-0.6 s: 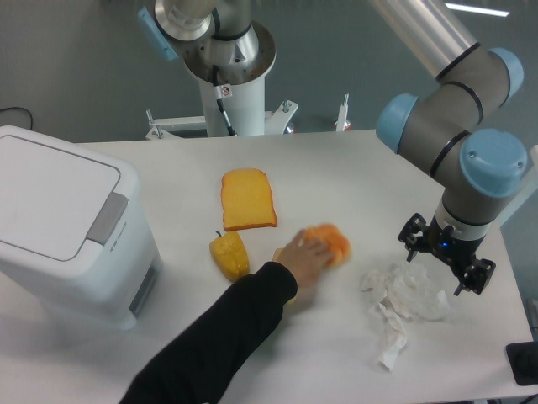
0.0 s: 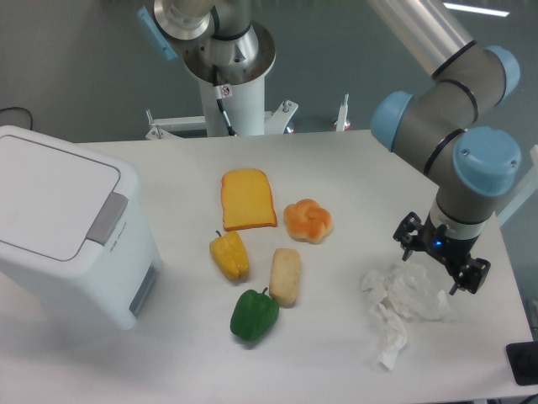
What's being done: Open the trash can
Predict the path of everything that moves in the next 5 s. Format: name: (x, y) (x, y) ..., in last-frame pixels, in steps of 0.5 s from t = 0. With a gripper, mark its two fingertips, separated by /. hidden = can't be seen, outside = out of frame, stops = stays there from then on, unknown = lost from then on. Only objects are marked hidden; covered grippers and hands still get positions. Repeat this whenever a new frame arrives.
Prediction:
gripper: (460, 290)/(416, 258) (424, 276)/(380, 248) (352, 272)/(302, 251) (274, 265)/(218, 248) (205, 257)/(143, 241) (180, 248)/(119, 231) (179, 240)/(119, 223) stops

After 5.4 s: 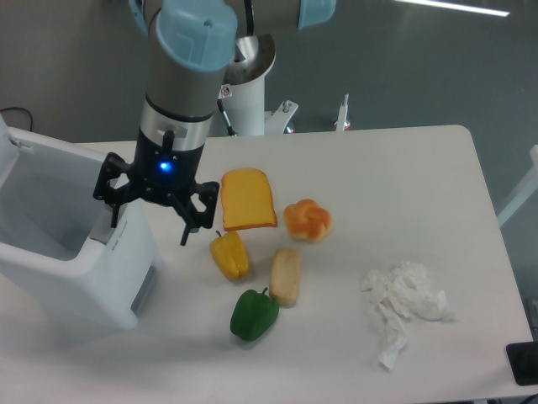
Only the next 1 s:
gripper: (183, 238)/(124, 222) (275, 240)/(214, 227) (379, 269)/(326, 249)

